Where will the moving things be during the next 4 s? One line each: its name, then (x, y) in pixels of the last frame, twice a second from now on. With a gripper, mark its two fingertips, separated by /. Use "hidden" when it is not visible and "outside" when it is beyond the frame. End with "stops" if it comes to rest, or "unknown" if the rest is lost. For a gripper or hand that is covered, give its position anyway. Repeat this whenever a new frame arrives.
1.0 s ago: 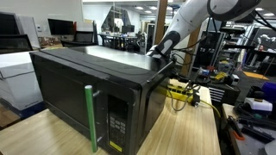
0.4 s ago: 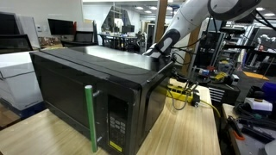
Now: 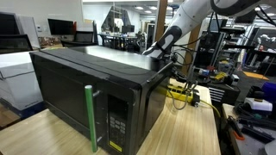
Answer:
black robot gripper: (150, 102)/(152, 100) (150, 102)/(153, 99) (151, 100)/(154, 98) (153, 97)/(155, 95) (154, 94)/(156, 92) (155, 90)/(158, 88) (159, 72)/(162, 71) (166, 56)/(168, 55) (174, 53)/(176, 52)

